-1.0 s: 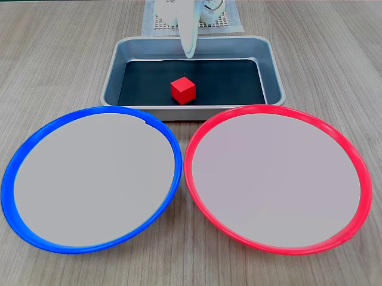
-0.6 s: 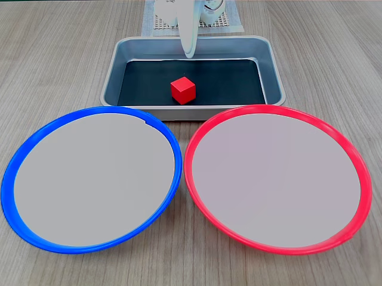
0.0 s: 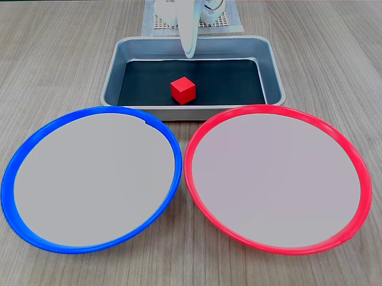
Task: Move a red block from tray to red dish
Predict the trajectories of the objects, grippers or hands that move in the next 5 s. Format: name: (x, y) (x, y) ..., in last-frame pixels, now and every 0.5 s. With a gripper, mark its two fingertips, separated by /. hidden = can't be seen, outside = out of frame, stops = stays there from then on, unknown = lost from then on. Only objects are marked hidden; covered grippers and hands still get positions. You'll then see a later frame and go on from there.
red block: (183, 91) (183, 91) (183, 91) (183, 91) (200, 90) (227, 89) (255, 88) (277, 161) (285, 198) stops
white robot gripper: (189, 57)/(188, 52) (191, 58)/(190, 53) (153, 36)/(163, 33) (165, 61)/(186, 71) (187, 73)/(212, 88) (214, 75)/(242, 91) (242, 77)/(272, 94) (246, 124)/(296, 147) outside outside (192, 57)/(190, 52)

